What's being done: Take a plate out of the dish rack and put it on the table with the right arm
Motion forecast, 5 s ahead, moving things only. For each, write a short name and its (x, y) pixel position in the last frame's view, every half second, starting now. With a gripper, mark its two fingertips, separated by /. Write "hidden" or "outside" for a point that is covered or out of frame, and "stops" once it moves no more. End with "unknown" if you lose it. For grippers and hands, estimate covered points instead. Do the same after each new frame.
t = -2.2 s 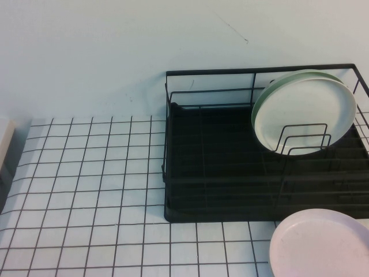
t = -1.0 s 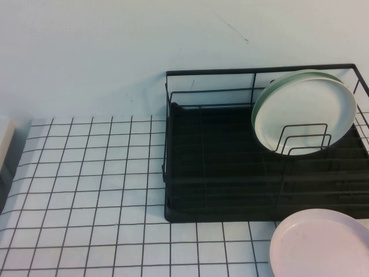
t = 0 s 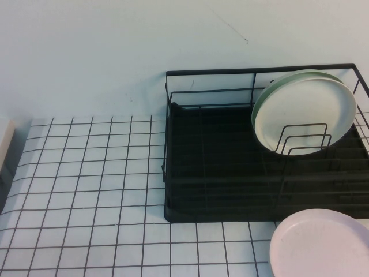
white plate: (306, 117) (306, 117) (303, 116) (301, 116) (297, 111) (295, 96) (316, 111) (331, 197) (334, 237) (329, 246) (323, 248)
robot gripper: outside outside outside (337, 105)/(337, 100) (336, 93)/(337, 90) (335, 71)/(336, 68) (346, 36)/(348, 33) outside outside outside outside

